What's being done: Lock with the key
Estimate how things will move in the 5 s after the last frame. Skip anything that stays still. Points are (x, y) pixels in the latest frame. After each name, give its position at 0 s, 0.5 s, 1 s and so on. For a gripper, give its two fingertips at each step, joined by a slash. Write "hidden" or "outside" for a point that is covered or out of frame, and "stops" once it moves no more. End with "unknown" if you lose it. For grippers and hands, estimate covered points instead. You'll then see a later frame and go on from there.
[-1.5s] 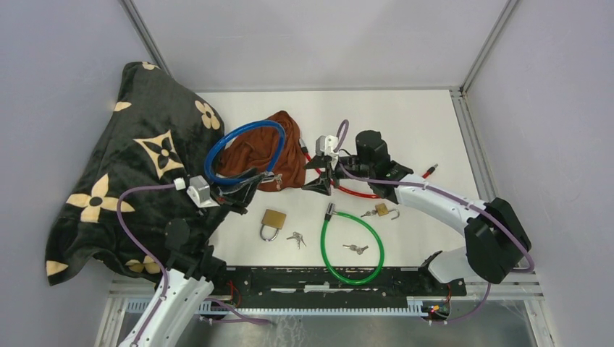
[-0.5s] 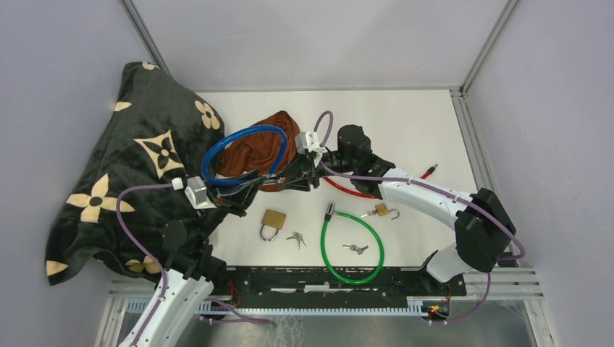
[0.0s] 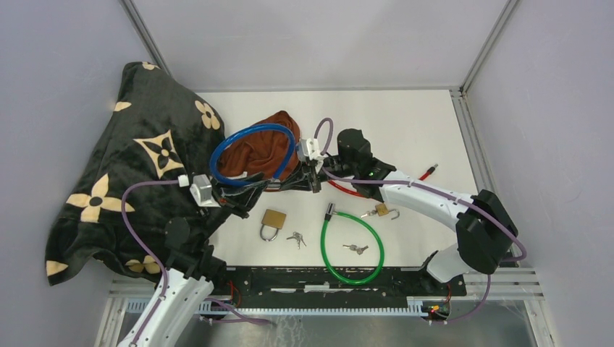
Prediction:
blue cable lock: (252, 156) (238, 156) (224, 155) (245, 167) (247, 202) stops
silver keys of the blue lock: (285, 186) (293, 185) (300, 185) (319, 177) (296, 183) hidden hidden hidden (250, 212) (250, 212) hidden
robot's left gripper: (264, 174)/(265, 176) (262, 172)/(263, 173) (244, 163)/(246, 164) (216, 177)/(217, 178) (206, 202)/(215, 223) (224, 197)/(233, 226) (240, 175)/(260, 199) (258, 174)/(277, 195) (273, 179)/(287, 201) (294, 183)/(297, 209) (324, 169)/(319, 189)
robot's right gripper: (281, 185)/(281, 185) (290, 188)/(290, 188) (303, 185)/(303, 185) (319, 173)/(319, 173) (301, 183)/(301, 183) (249, 205)/(249, 205) (244, 205)/(249, 198) (318, 170)/(336, 153) (344, 198)/(349, 191) (344, 193)/(344, 193) (339, 197)/(339, 197)

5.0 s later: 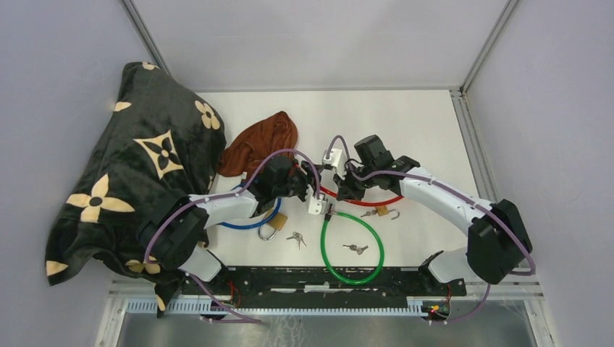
red cable lock: (362, 187) (342, 175) (323, 163) (311, 160) (310, 162) (308, 164) (306, 162) (302, 154) (292, 159) (276, 185) (269, 160)
silver keys of the red lock: hidden hidden (285, 213) (284, 219) (286, 226) (292, 222) (294, 224) (289, 209) (286, 198) (285, 200) (276, 192)
robot's left gripper: (324, 169)/(321, 183) (324, 164)/(325, 166) (304, 169)/(305, 170) (290, 181)/(290, 183) (291, 183)/(292, 184) (288, 198)/(293, 205) (286, 196)/(294, 206) (288, 197)/(289, 198) (271, 179)/(272, 181) (269, 201)/(270, 203) (260, 167)/(262, 168)
robot's right gripper: (338, 196)/(338, 196) (340, 183)/(353, 158) (348, 158)/(369, 132) (347, 155)/(366, 136) (351, 143)/(353, 142) (338, 145)/(340, 142) (333, 143)/(335, 141) (330, 138)/(332, 135) (305, 141)/(306, 137) (285, 157)/(285, 152) (297, 170)/(298, 167)

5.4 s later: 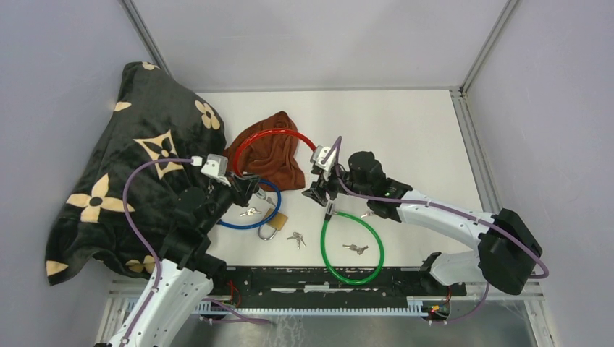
red cable lock: (276, 152) (297, 188) (297, 187) (302, 181) (300, 170) (300, 156) (303, 148) (301, 150) (303, 156) (311, 170) (311, 165)
silver keys of the red lock: (270, 200) hidden hidden (262, 196) (266, 184) (270, 167) (273, 129) (272, 123) (283, 128) hidden (307, 134)
robot's left gripper: (257, 175)/(258, 175) (257, 173)/(258, 174) (267, 168)/(268, 170) (266, 173)/(267, 174) (266, 174)/(269, 177) (252, 145)/(272, 162) (297, 158)/(308, 178) (311, 159)/(321, 176) (320, 174)/(324, 180) (319, 186)/(320, 187) (315, 193)/(315, 194)
robot's right gripper: (303, 191)/(312, 171) (328, 205)/(335, 174) (333, 198)/(340, 163) (316, 190)/(322, 158) (318, 168)/(318, 167) (319, 147)/(320, 146) (315, 139)/(316, 139) (312, 145)/(313, 144) (312, 148)/(313, 148) (319, 147)/(334, 135) (341, 167)/(362, 140)

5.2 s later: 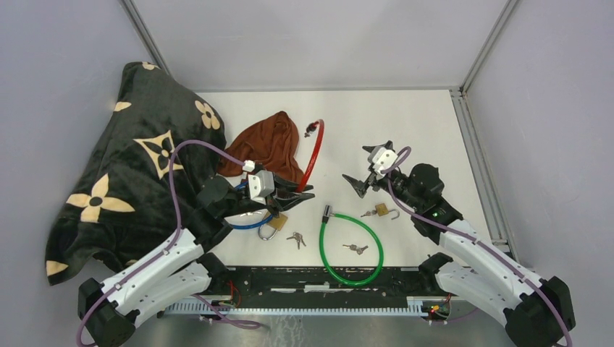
red cable lock: (310, 161) (315, 169) (315, 172) (310, 167) (305, 164) (299, 176) (298, 184) (300, 194) (295, 215) (298, 233) (304, 229)
silver keys of the red lock: (307, 134) (326, 164) (326, 165) (315, 180) (309, 194) (306, 183) (309, 174) (315, 175) (309, 185) hidden hidden
robot's left gripper: (314, 191)/(314, 192) (313, 196)/(313, 197) (314, 202)/(314, 203) (306, 174)/(307, 175) (305, 183)/(305, 184) (304, 195)/(308, 213) (291, 203)/(287, 235) (275, 179)/(278, 207) (299, 159)/(301, 187) (308, 179)/(308, 184) (290, 171)/(290, 172)
robot's right gripper: (344, 173)/(363, 147) (337, 164)/(353, 138) (329, 145)/(334, 134) (331, 148)/(331, 147) (316, 159)/(316, 158) (309, 145)/(309, 144) (314, 146)/(314, 146) (317, 146)/(317, 146) (299, 169)/(299, 169) (291, 177)/(291, 176) (313, 164)/(325, 138)

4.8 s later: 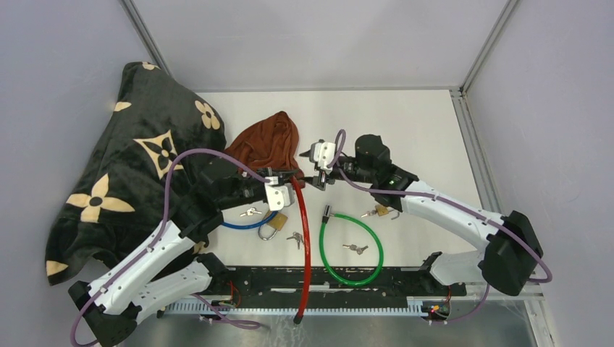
red cable lock: (302, 242) (308, 204) (305, 199) (301, 190) (303, 185) (306, 179) (306, 168) (303, 161) (302, 159) (296, 155) (283, 171)
silver keys of the red lock: hidden (254, 206) (246, 210) (247, 210) (254, 217) (273, 228) (285, 223) hidden hidden (300, 202) (289, 197)
robot's left gripper: (299, 174)/(300, 175) (276, 166)/(276, 167) (268, 165)/(268, 166) (268, 165)/(268, 166) (273, 172)/(273, 172) (281, 181)/(283, 183) (285, 184)/(293, 194) (273, 179)/(286, 188) (268, 182)/(281, 189) (291, 182)/(292, 183) (265, 182)/(266, 184)
robot's right gripper: (297, 176)/(301, 154) (345, 161)/(369, 137) (335, 201)/(345, 168) (331, 207)/(343, 189) (333, 194)/(339, 188) (335, 180)/(338, 178) (332, 156)/(334, 153) (334, 149)/(337, 146) (335, 147)/(338, 145) (326, 142)/(329, 139) (297, 144)/(298, 139)

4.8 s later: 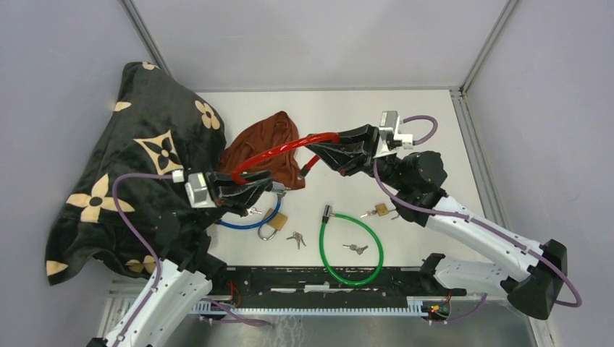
red cable lock: (284, 161) (281, 191) (287, 187) (293, 183) (302, 191) (315, 220) (270, 237) (255, 244) (268, 241) (268, 229) (279, 232)
silver keys of the red lock: (289, 191) (289, 210) (278, 205) (268, 200) (266, 201) (281, 212) (287, 210) (290, 209) (291, 206) (286, 194) (295, 202)
robot's left gripper: (272, 172)/(273, 174) (272, 209)/(272, 212) (273, 193)/(273, 195) (270, 167)/(272, 169) (254, 165)/(255, 166) (282, 188)/(283, 189) (289, 194)/(289, 196) (289, 191)/(289, 193) (288, 186)/(289, 188) (285, 169)/(286, 171) (289, 178)/(289, 180)
robot's right gripper: (308, 138)/(309, 133) (292, 157)/(292, 152) (298, 164)/(299, 158) (309, 211)/(310, 174) (345, 203)/(353, 167) (342, 143)/(365, 117) (290, 220)/(281, 187) (282, 214)/(276, 191) (276, 199)/(276, 195) (278, 186)/(282, 179) (299, 202)/(305, 168)

